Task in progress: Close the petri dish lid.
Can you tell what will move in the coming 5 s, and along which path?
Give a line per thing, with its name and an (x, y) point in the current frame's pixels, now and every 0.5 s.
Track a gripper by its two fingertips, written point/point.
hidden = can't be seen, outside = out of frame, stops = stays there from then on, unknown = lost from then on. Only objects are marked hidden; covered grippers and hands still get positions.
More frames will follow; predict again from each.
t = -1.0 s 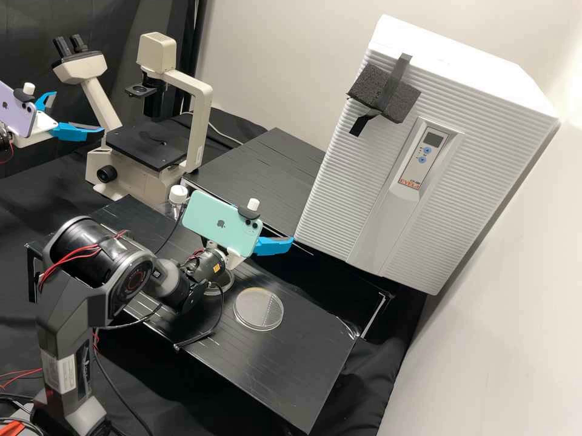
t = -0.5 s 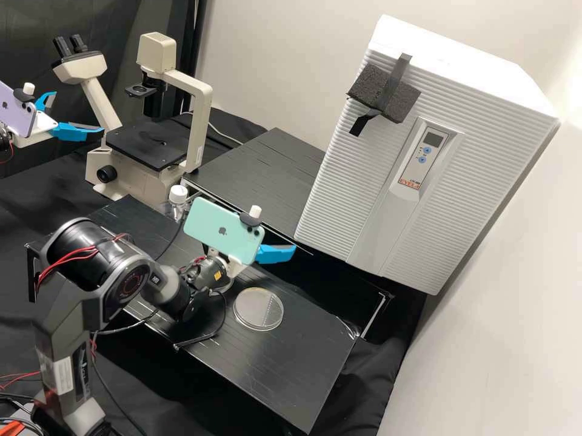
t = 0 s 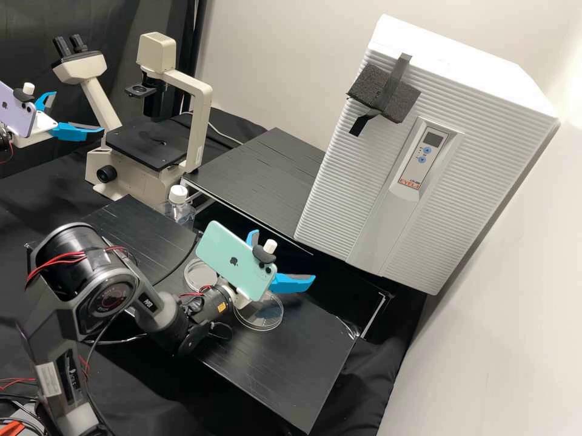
robot's right gripper: (311, 282)/(255, 236) (314, 301)/(259, 252) (305, 302)/(247, 253) (308, 319)/(251, 266) (302, 325)/(245, 273) (299, 338)/(243, 285) (297, 336)/(238, 285) (292, 334)/(232, 286) (283, 324)/(244, 295) (281, 323)/(242, 293) (277, 317)/(238, 289)

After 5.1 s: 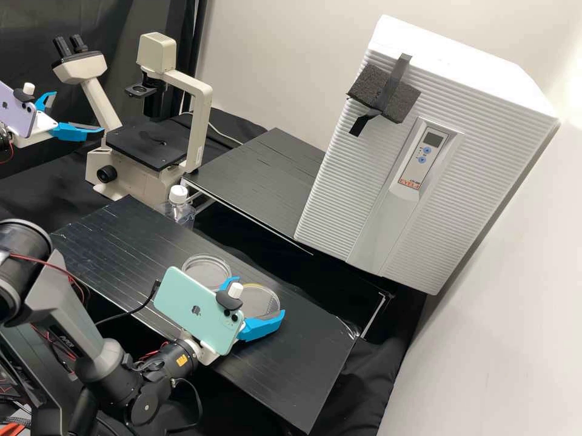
clear petri dish lid: (256, 303) (254, 293) (253, 282) (234, 269) (209, 256) (201, 257) (199, 262) (200, 265) (201, 267) (207, 269) (208, 271)
robot's right gripper: (278, 317)/(238, 288) (277, 314)/(238, 285) (279, 306)/(240, 273) (249, 274)/(204, 254) (231, 257)/(183, 244) (222, 258)/(174, 248) (222, 263)/(174, 252) (223, 267)/(176, 255) (226, 271)/(179, 256) (233, 275)/(187, 259) (245, 284)/(172, 258)

